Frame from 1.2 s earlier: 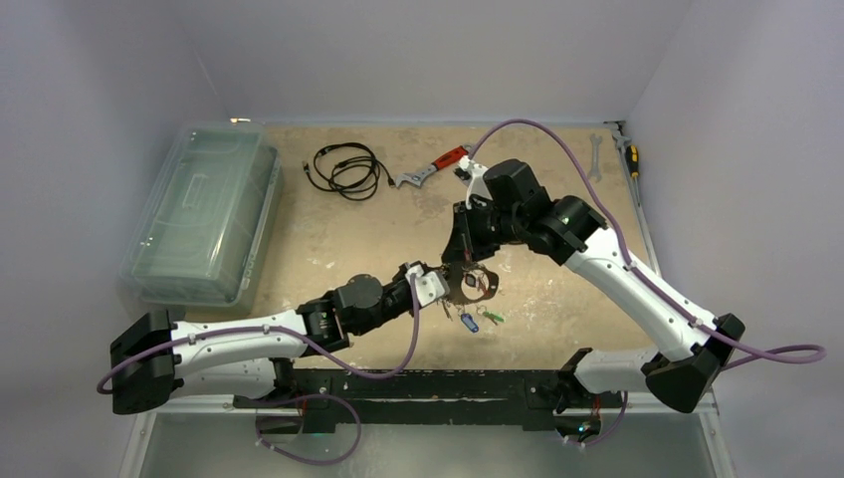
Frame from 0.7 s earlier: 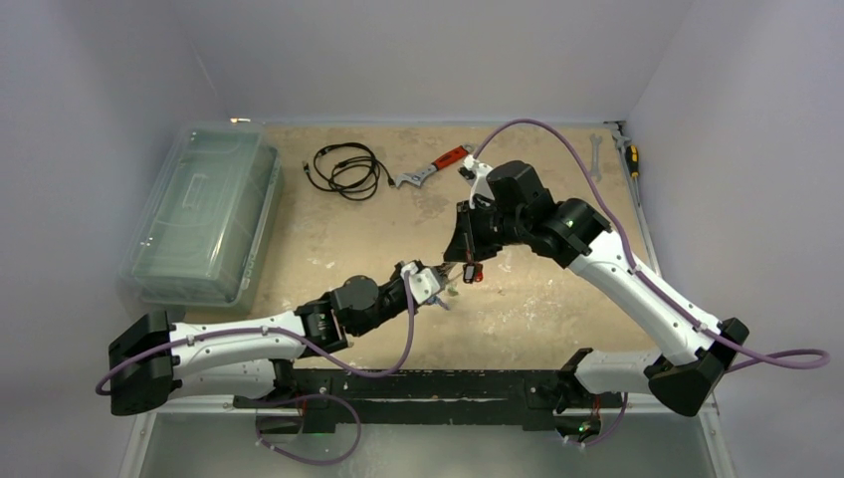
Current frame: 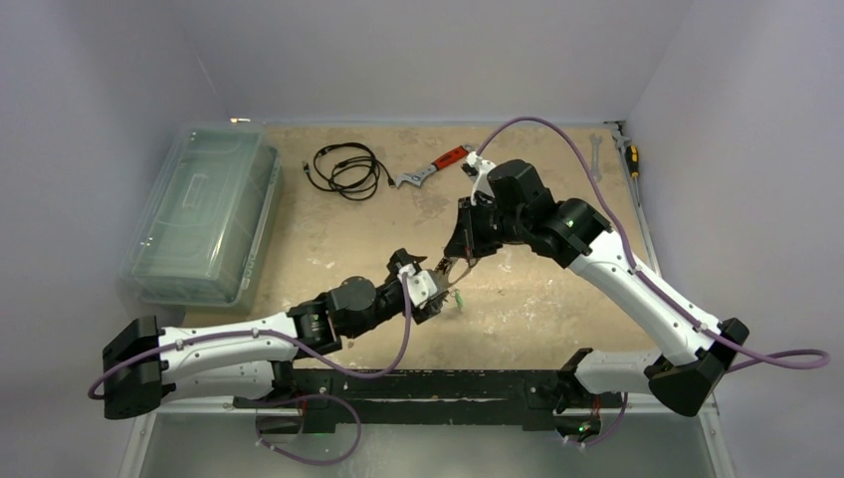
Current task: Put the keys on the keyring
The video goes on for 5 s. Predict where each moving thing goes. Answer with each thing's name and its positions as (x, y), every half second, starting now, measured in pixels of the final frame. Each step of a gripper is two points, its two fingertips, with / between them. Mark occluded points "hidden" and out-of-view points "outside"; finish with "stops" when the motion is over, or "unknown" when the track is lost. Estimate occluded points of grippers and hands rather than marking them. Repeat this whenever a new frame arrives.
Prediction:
large metal keyring with tagged keys: (454, 276) (445, 262) (454, 266) (458, 266) (450, 265) (451, 263) (452, 262) (452, 268) (449, 278) (449, 279) (435, 246)
robot's left gripper: (429, 258)/(448, 290) (437, 268)/(447, 291) (441, 265)/(453, 287) (442, 258)/(452, 276) (450, 257)/(457, 270) (452, 255)/(457, 262) (454, 252)/(461, 263) (457, 255)/(459, 257) (449, 267)/(450, 269) (448, 265)/(449, 267) (428, 217)/(429, 218)
robot's right gripper: (447, 249)/(447, 249) (450, 238)/(450, 238) (452, 237)/(452, 237) (452, 238)/(453, 238) (453, 239)/(453, 239) (453, 241)/(453, 241) (453, 241)/(453, 241) (452, 242)/(452, 242) (442, 244)/(460, 242) (446, 238)/(472, 235) (456, 230)/(494, 229)

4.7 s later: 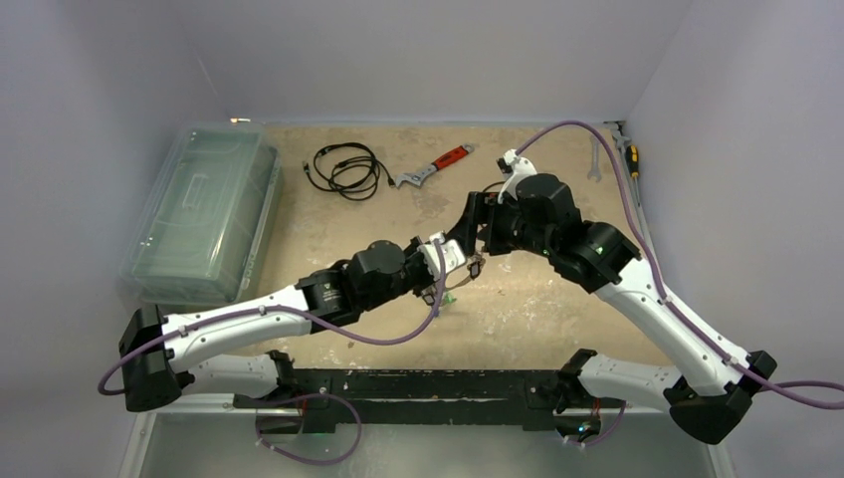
large metal keyring with tagged keys: (451, 277) (427, 230) (432, 265) (430, 278) (430, 281) (430, 281) (429, 281) (425, 281) (425, 281) (447, 265) (453, 260)
robot's left gripper: (445, 254)/(446, 256) (428, 194)/(429, 196) (414, 288)/(415, 289) (419, 316)/(420, 317) (412, 321)/(413, 322) (403, 311)/(408, 315) (382, 298)/(409, 317) (349, 247)/(388, 267) (333, 242)/(374, 258) stops
robot's right gripper: (447, 236)/(477, 233) (459, 228)/(498, 227) (464, 233)/(503, 232) (460, 235)/(498, 234) (459, 240)/(498, 238) (456, 246)/(494, 244) (451, 255)/(486, 252) (426, 276)/(449, 272) (409, 287)/(432, 281) (438, 253)/(463, 250) (447, 249)/(475, 244)

